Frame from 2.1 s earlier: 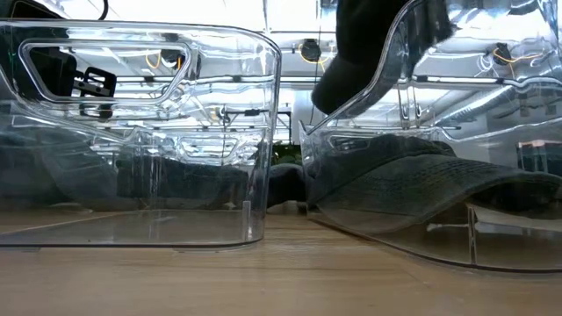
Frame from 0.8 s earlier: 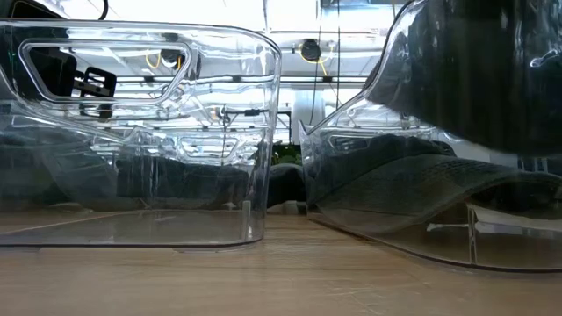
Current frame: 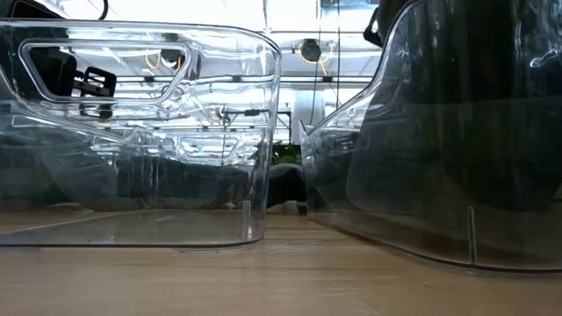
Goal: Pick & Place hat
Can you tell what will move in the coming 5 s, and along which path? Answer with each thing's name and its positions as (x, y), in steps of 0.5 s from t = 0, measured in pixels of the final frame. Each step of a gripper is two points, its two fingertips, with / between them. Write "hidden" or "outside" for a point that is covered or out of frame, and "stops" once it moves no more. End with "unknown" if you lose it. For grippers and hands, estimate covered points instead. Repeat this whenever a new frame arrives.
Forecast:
black baseball cap: (465, 105) (463, 105) (463, 105) (463, 105) (463, 105) (463, 105) (439, 73) (424, 55) (430, 73) (436, 90) (435, 112)
right gripper: (443, 66)/(457, 66) (426, 61)/(452, 61) (432, 58)/(459, 58) (435, 57)/(461, 57) (438, 57)/(458, 57) (440, 57)/(455, 57) (430, 34)/(443, 34) (420, 24)/(433, 24) (415, 40)/(429, 40) (411, 56)/(424, 56) (401, 78)/(414, 78)

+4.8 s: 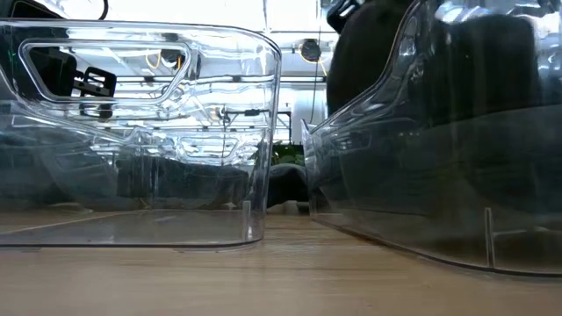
black baseball cap: (439, 101) (430, 128) (430, 141) (430, 142) (430, 141) (430, 141) (430, 145) (430, 149) (430, 149) (425, 152) (417, 156)
right gripper: (408, 66)/(421, 66) (390, 97)/(403, 97) (390, 116)/(416, 112) (420, 113)/(443, 109) (456, 105)/(473, 102) (482, 100)/(493, 98) (464, 106)/(475, 104) (446, 112)/(457, 111) (448, 90)/(457, 88) (448, 131)/(459, 130) (440, 148)/(453, 148)

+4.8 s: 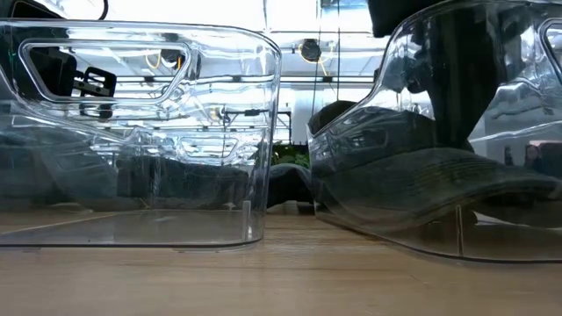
black baseball cap: (417, 156) (417, 156) (417, 156) (422, 153) (430, 150) (434, 148) (428, 151) (419, 155) (405, 155) (402, 154) (426, 154)
washed dark grey baseball cap: (421, 185) (421, 185) (421, 185) (425, 184) (431, 183) (433, 183) (427, 183) (420, 183) (408, 181) (405, 181) (429, 182)
clear plastic bin: (454, 140) (454, 140) (454, 140) (456, 141) (459, 143) (460, 145) (456, 146) (452, 148) (445, 150) (443, 150) (461, 148)
right gripper: (443, 154)/(457, 154) (434, 141)/(447, 140) (425, 128)/(437, 127) (419, 122)/(431, 120) (415, 120)/(427, 118) (408, 101)/(418, 98) (417, 93)/(425, 91) (457, 143)/(467, 140) (451, 128)/(459, 126) (474, 102)/(483, 100) (535, 100)/(545, 98)

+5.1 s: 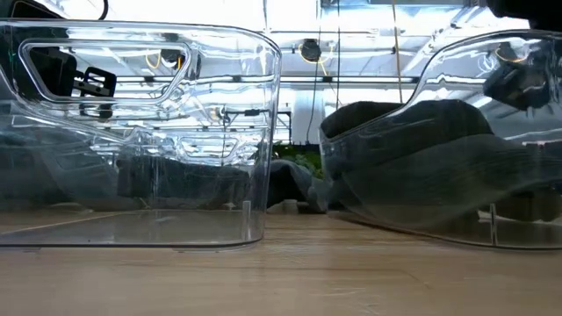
black baseball cap: (432, 154) (452, 151) stops
dark baseball cap: (183, 183) (183, 183) (183, 183) (183, 183) (183, 183) (183, 183) (183, 183) (183, 183) (183, 184) (184, 175) (204, 87)
washed dark grey baseball cap: (435, 183) (453, 183) stops
left gripper: outside outside outside outside outside (132, 47)/(114, 49) (164, 63)/(143, 65) (186, 136)/(157, 135) (191, 178)/(170, 177) (184, 169)/(173, 169) (198, 78)/(190, 78)
right gripper: (549, 101)/(559, 98) outside outside outside outside outside outside outside (445, 0)/(457, 5) (444, 0)/(455, 5) (423, 11)/(433, 9)

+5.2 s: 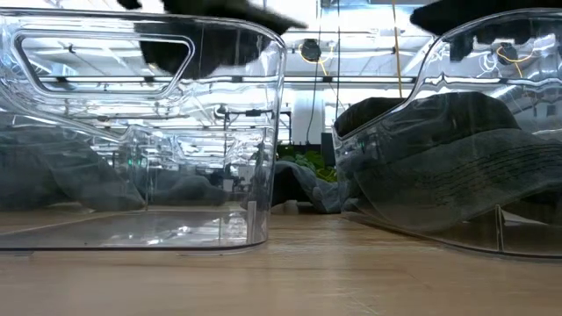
dark baseball cap: (218, 33) (250, 28) (268, 22) (263, 17) (268, 12) (275, 9) (297, 10) (314, 4) hidden hidden hidden
left gripper: (211, 25)/(202, 25) (234, 19)/(226, 19) (248, 13)/(239, 13) (244, 7)/(235, 7) (245, 5)/(234, 5) (246, 3)/(233, 3) outside (225, 36)/(205, 34) (239, 0)/(220, 7) outside outside
right gripper: (409, 18)/(420, 12) (376, 20)/(394, 5) (348, 20)/(370, 0) (338, 11)/(352, 0) (335, 2)/(342, 0) (327, 0)/(332, 0) (327, 0)/(333, 0) (334, 0)/(339, 0) outside outside outside

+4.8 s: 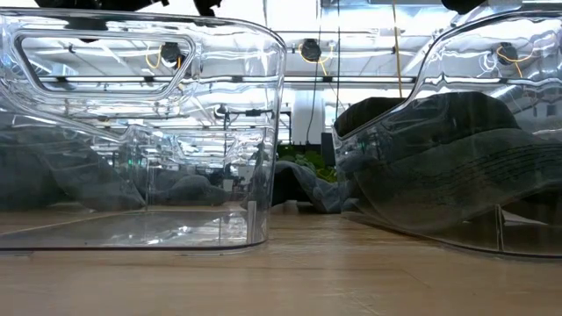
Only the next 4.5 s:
right gripper: outside outside outside (293, 42)/(299, 34) (354, 14)/(362, 4) (342, 15)/(349, 5) outside outside outside outside

